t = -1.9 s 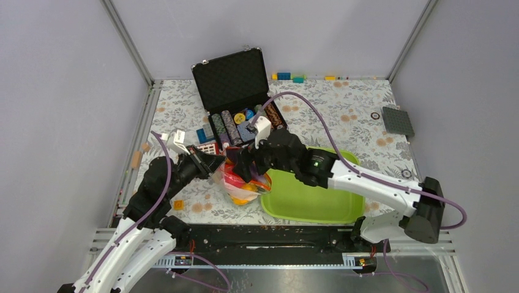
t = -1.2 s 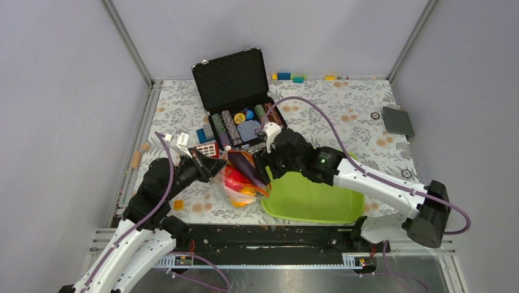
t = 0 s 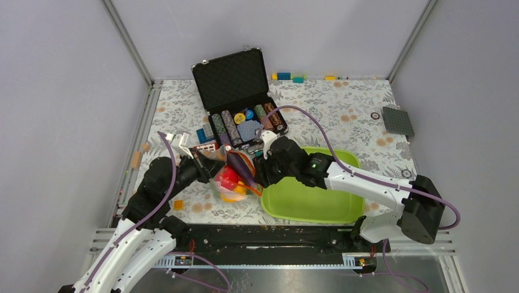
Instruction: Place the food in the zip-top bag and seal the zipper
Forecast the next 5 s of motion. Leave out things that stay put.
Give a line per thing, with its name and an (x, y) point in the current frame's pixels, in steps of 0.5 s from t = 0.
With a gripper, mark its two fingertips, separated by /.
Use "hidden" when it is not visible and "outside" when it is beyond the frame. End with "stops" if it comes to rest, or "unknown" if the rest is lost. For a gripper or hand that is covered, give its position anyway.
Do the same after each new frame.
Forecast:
clear zip-top bag of toy food: (238, 176) (241, 177) (243, 179) (245, 182) (244, 184) (243, 183) (245, 184) (246, 181) (253, 181) (264, 181) (267, 183)
green plastic tray: (313, 185) (313, 185) (314, 185) (314, 185) (316, 186) (318, 186) (321, 186) (321, 186) (333, 186) (350, 186) (359, 185)
purple toy eggplant: (242, 169) (245, 170) (247, 172) (250, 175) (250, 180) (249, 180) (251, 182) (253, 181) (256, 181) (260, 181) (262, 182)
left gripper: (225, 163)/(225, 165) (228, 162)/(227, 164) (230, 161)/(229, 164) (233, 162)/(232, 165) (233, 163)/(232, 165) (231, 161)/(224, 169) (242, 164)/(226, 182) (256, 159)/(255, 183) (259, 165)/(258, 179) (262, 169)/(261, 176) (263, 165)/(262, 180)
right gripper: (255, 165)/(262, 186) (257, 167)/(264, 186) (260, 168)/(266, 186) (260, 170)/(265, 184) (259, 170)/(263, 179) (260, 169)/(263, 173) (261, 169)/(263, 173) (263, 167)/(266, 171) (264, 168)/(266, 171) stops

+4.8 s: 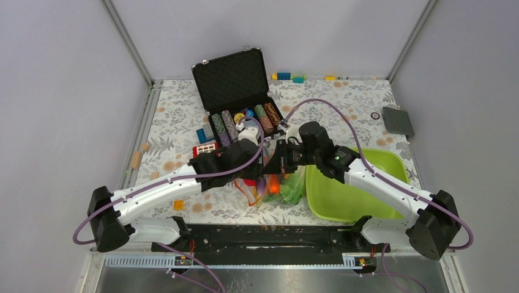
clear zip-top bag of toy food: (268, 180) (266, 185) (272, 184) (280, 189) (282, 190) (281, 187) (279, 187) (278, 187) (275, 187) (272, 190) (272, 190)
purple toy eggplant: (261, 180) (264, 183) (273, 180) (283, 183) (284, 184) (282, 179) (281, 179) (280, 179) (278, 180) stops
left gripper: (263, 169)/(262, 176) (260, 156)/(252, 180) (248, 151)/(232, 173) (247, 160)/(233, 181) (256, 173)/(254, 200) (260, 175)/(262, 199) (261, 172)/(263, 192) (262, 174)/(262, 183) (261, 178)/(261, 181) stops
right gripper: (264, 170)/(266, 172) (270, 169)/(272, 172) (274, 166)/(277, 168) (276, 167)/(279, 169) (273, 169)/(275, 170) (269, 168)/(272, 169) (268, 168)/(271, 169) (268, 169)/(274, 169) (276, 173)/(297, 173) (273, 185)/(293, 196) (267, 183)/(276, 193)

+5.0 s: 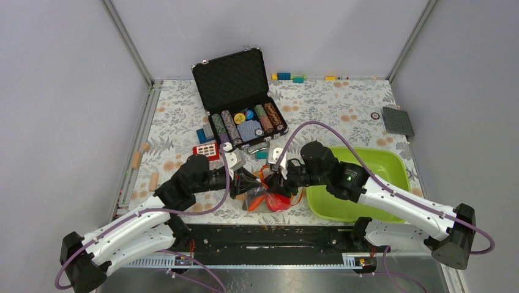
clear zip-top bag of toy food: (272, 190) (272, 190) (267, 184) (265, 182) (264, 182) (264, 182) (266, 183) (268, 184) stops
purple toy eggplant: (277, 182) (276, 182) (271, 176) (267, 173) (267, 173) (267, 173) (268, 175) stops
left gripper: (261, 181)/(261, 185) (261, 181)/(261, 185) (255, 174)/(261, 194) (251, 170)/(258, 198) (250, 170)/(257, 189) (254, 173)/(257, 181) (255, 177)/(256, 180) stops
right gripper: (267, 183)/(277, 193) (265, 183)/(270, 193) (265, 186)/(268, 192) (263, 187)/(266, 191) (262, 188)/(265, 192) (262, 188)/(264, 192) (264, 180)/(268, 192) (261, 173)/(270, 185) (258, 174)/(265, 183) (255, 176)/(259, 180) (257, 175)/(261, 179)

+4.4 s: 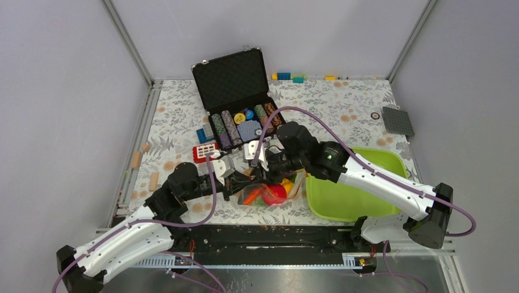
clear zip-top bag of toy food: (271, 185) (272, 185) (272, 185) (273, 185) (274, 185) (274, 185) (275, 185) (276, 185) (277, 185) (280, 183) (284, 180)
left gripper: (255, 179)/(255, 181) (254, 178)/(254, 181) (253, 178)/(253, 180) (252, 178)/(252, 180) (251, 177)/(251, 180) (250, 177)/(250, 179) (249, 176)/(249, 179) (248, 176)/(248, 178) (247, 176)/(247, 178) (248, 170)/(251, 176) (249, 165)/(255, 174)
right gripper: (255, 176)/(259, 180) (257, 175)/(261, 179) (259, 174)/(263, 178) (261, 173)/(265, 177) (264, 172)/(267, 175) (266, 171)/(269, 174) (268, 170)/(271, 173) (270, 169)/(274, 171) (272, 168)/(276, 170) (276, 167)/(279, 170) (280, 167)/(283, 169)

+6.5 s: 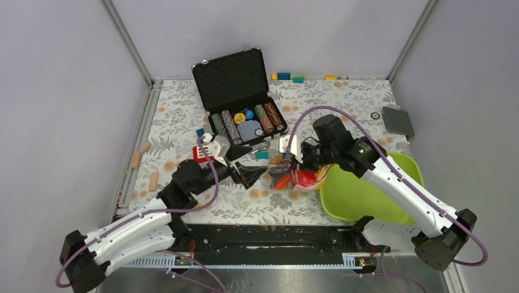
clear zip-top bag of toy food: (296, 174) (294, 178) (292, 181) (290, 185) (290, 186) (291, 189) (291, 191) (289, 189) (288, 185) stops
purple toy eggplant: (288, 168) (286, 172) (283, 176) (281, 180) (281, 181) (280, 183) (279, 184) (279, 182) (280, 177) stops
left gripper: (252, 148)/(268, 168) (259, 152)/(272, 171) (266, 156)/(276, 173) (273, 160)/(280, 175) (273, 168)/(279, 189) (274, 169)/(281, 187) (275, 172)/(279, 183) (273, 174)/(273, 177) (268, 173)/(268, 176) stops
right gripper: (292, 166)/(295, 168) (289, 169)/(292, 171) (286, 171)/(290, 173) (284, 174)/(287, 176) (280, 172)/(284, 174) (278, 173)/(281, 175) (277, 173)/(281, 175) (283, 171)/(286, 173) (287, 167)/(300, 175) (305, 150)/(314, 169) (316, 149)/(320, 173)

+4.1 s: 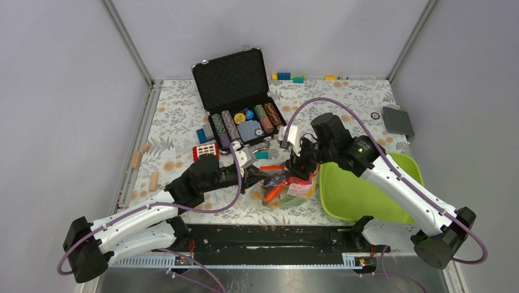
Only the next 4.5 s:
clear zip-top bag of toy food: (288, 185) (289, 182) (288, 181) (287, 180) (285, 169) (292, 177) (290, 178) (285, 179) (289, 180) (298, 178)
purple toy eggplant: (280, 177) (281, 176) (281, 176) (280, 175) (277, 169) (294, 180) (288, 184) (281, 185) (283, 185) (290, 183)
left gripper: (268, 174)/(268, 176) (267, 175)/(267, 177) (266, 175)/(266, 177) (266, 175)/(266, 177) (257, 172)/(258, 175) (244, 157)/(259, 177) (267, 144)/(277, 166) (289, 156)/(299, 176) (297, 160)/(299, 179) (298, 163)/(294, 183)
right gripper: (285, 166)/(305, 179) (308, 150)/(315, 170) (318, 149)/(321, 174) (314, 158)/(315, 166) (319, 151)/(320, 155) (313, 153)/(315, 157) (306, 154)/(309, 157) (304, 154)/(307, 157) (302, 159)/(304, 161) (308, 156)/(311, 159)

